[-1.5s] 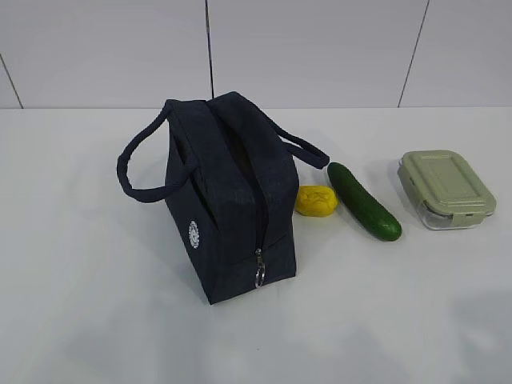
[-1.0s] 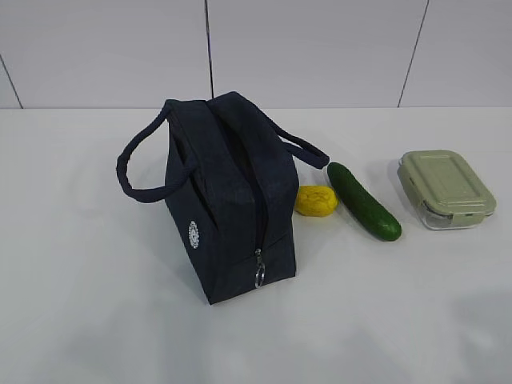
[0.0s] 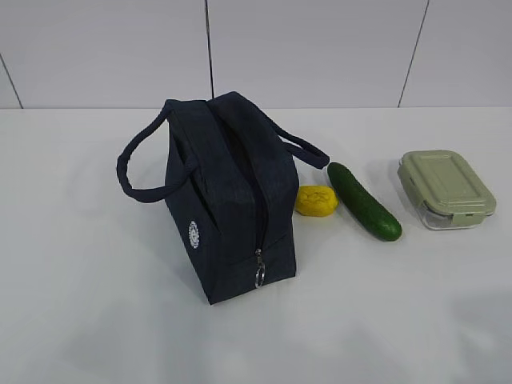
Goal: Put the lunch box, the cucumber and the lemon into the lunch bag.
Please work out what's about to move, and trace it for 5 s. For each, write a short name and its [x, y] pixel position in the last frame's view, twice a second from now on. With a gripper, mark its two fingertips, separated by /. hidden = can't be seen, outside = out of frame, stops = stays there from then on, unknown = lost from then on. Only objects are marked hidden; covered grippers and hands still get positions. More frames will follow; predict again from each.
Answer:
robot's right gripper: outside outside outside outside outside [490, 105]/outside [495, 121]/outside [482, 118]/[499, 137] [489, 123]/[501, 145] [482, 154]/[492, 177] [482, 150]/[492, 171]

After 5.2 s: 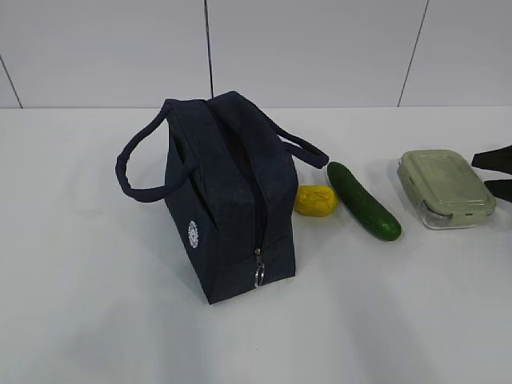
robot's right gripper: [476, 163]/[485, 185] [474, 165]/[483, 188] [474, 163]/[482, 186] [471, 169]/[478, 193] [468, 168]/[474, 193] [462, 168]/[469, 192] [462, 169]/[469, 194] [461, 170]/[468, 195] [462, 174]/[467, 194] stops

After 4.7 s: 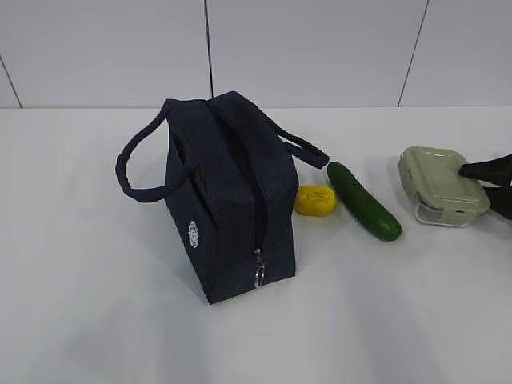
green-lidded lunch box: [443, 186] [443, 186] [443, 186] [444, 188] [444, 188] [444, 188] [444, 188] [444, 188] [450, 180] [461, 154] [455, 129]
robot's right gripper: [462, 175]/[467, 193] [463, 175]/[468, 193] [463, 176]/[467, 195] [464, 176]/[470, 194] [465, 176]/[470, 194] [465, 176]/[471, 194] [465, 176]/[470, 194] [465, 176]/[470, 194] [473, 165]/[478, 183] [482, 144]/[488, 163] [486, 109]/[492, 128]

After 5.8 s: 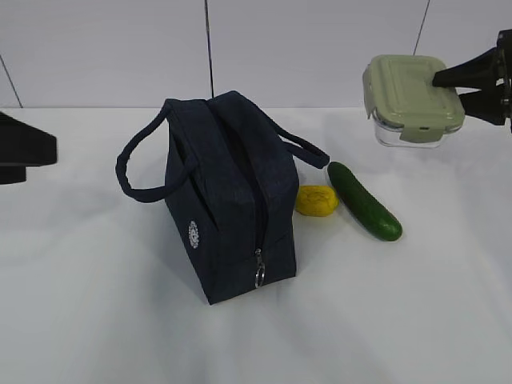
navy lunch bag: [228, 196] [228, 196] [228, 196] [230, 196] [231, 196] [232, 196] [234, 196] stops
green-lidded lunch box: [413, 101] [407, 78] [392, 78] [366, 78] [326, 75] [287, 71] [266, 84] [256, 115] [264, 144] [271, 163] [246, 181]
robot's left gripper: [30, 167]/[57, 150] [153, 165]/[184, 144] [187, 183]/[217, 165] [189, 185]/[218, 165] [196, 171]/[205, 164] [202, 168]/[204, 167] [208, 169]/[210, 168] [210, 163]/[212, 162] stops
robot's right gripper: [433, 79]/[440, 99] [426, 58]/[432, 78] [411, 58]/[417, 79] [386, 58]/[392, 79] [354, 61]/[360, 82] [310, 48]/[317, 71] [290, 56]/[299, 76] [271, 97]/[282, 114] [278, 117]/[290, 127] [274, 137]/[287, 140] [232, 157]/[247, 152]

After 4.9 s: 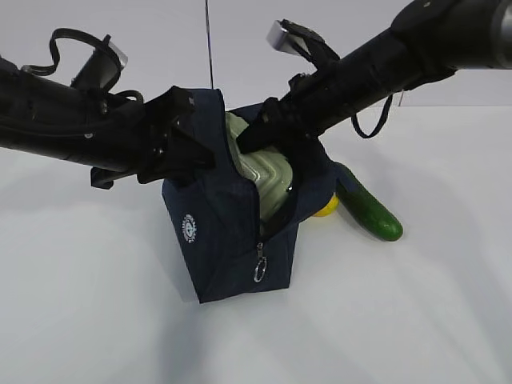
navy lunch bag: [238, 194] [236, 194] [232, 195] [229, 194] stops
green-lidded lunch box: [250, 174] [236, 200] [233, 204] [228, 206] stops
green cucumber: [364, 202] [364, 202] [364, 202] [364, 202] [364, 202] [364, 202] [364, 202] [364, 202] [363, 192] [339, 152] [301, 96]
robot's left gripper: [212, 164]/[214, 163] [213, 164]/[214, 163] [206, 166]/[207, 165] [178, 167]/[180, 166] [171, 172]/[173, 172] [170, 175]/[171, 174] stops
robot's right gripper: [238, 148]/[253, 145] [227, 170]/[241, 163] [213, 150]/[230, 140] [271, 117]/[292, 105] [322, 120]/[351, 111] [337, 164]/[365, 156] [332, 188]/[359, 181] [334, 196]/[361, 189] [343, 193]/[359, 188] [315, 138]/[332, 137] [280, 56]/[297, 64]

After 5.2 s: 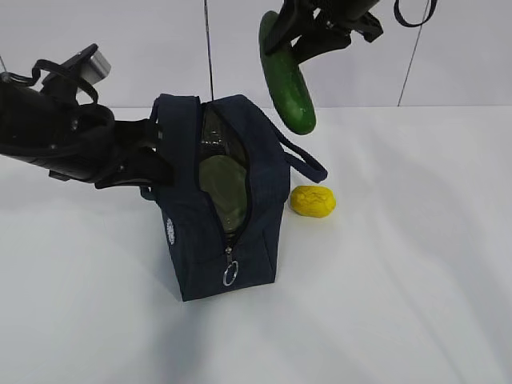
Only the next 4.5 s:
navy lunch bag: [225, 195] [225, 195] [226, 195] [226, 195] [225, 196] [222, 196] [208, 196] [194, 196] [184, 196] [184, 196]
green-lidded lunch box: [225, 206] [225, 206] [225, 206] [225, 206] [225, 206] [224, 206] [214, 208] [205, 209] [198, 210] [198, 210]
green cucumber: [286, 74] [233, 106] [225, 151] [224, 169] hidden hidden hidden hidden [158, 204] [158, 204]
robot's left gripper: [171, 178]/[172, 177] [173, 180]/[174, 179] [174, 179]/[175, 179] [176, 178]/[177, 177] [176, 178]/[177, 177] [175, 178]/[177, 177] [156, 183]/[158, 182] [116, 179]/[118, 178] [101, 180]/[103, 180] [101, 181]/[103, 181]
robot's right gripper: [266, 52]/[284, 61] [206, 77]/[225, 88] [206, 143]/[223, 152] [194, 138]/[220, 151] [209, 91]/[236, 98] [278, 47]/[307, 41] [301, 143]/[326, 132] [338, 127]/[356, 116] [337, 169]/[343, 152] [333, 194]/[331, 173]

